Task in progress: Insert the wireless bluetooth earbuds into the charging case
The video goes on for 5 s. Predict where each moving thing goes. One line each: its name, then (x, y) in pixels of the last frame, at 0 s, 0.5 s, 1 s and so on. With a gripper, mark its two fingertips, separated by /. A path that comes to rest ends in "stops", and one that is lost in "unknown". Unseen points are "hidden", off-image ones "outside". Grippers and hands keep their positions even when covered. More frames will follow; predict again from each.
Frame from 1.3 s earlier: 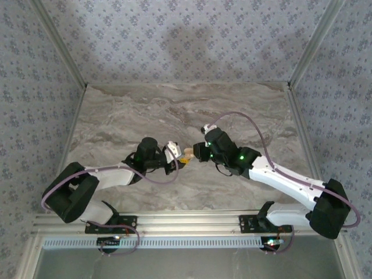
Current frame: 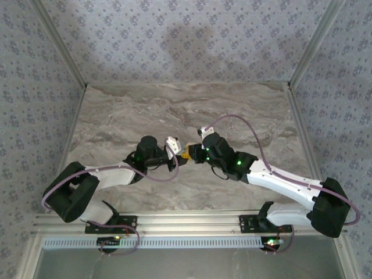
robot's right gripper: (190, 148)/(194, 147) (190, 148)/(194, 147) (190, 149)/(194, 148) (187, 149)/(193, 148) (186, 149)/(194, 147) (191, 146)/(199, 144) (192, 146)/(196, 146) (190, 147)/(193, 147) (199, 137)/(207, 136) (190, 137)/(198, 135) (186, 142)/(191, 139)

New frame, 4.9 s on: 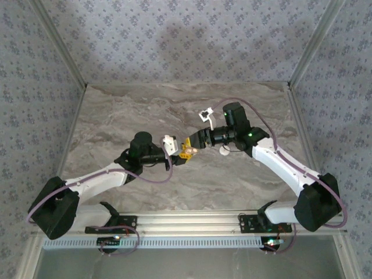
peach earbud charging case: (191, 149) (189, 149) (194, 137) (201, 133) (205, 140) (209, 147) (211, 152) stops
robot's left gripper: (191, 151)/(192, 155) (190, 150)/(191, 154) (191, 141)/(193, 144) (199, 136)/(202, 137) (210, 147)/(213, 147) (209, 153)/(212, 152) (207, 152)/(213, 151) (184, 137)/(194, 136) (105, 135)/(127, 130) (104, 141)/(125, 139) (102, 137)/(121, 133)
robot's right gripper: (186, 142)/(192, 139) (188, 144)/(193, 141) (213, 135)/(221, 137) (229, 141)/(237, 147) (233, 146)/(240, 152) (234, 146)/(242, 152) (234, 146)/(242, 152) (235, 144)/(249, 153) (251, 140)/(271, 144) (253, 142)/(274, 144) (251, 140)/(271, 140)

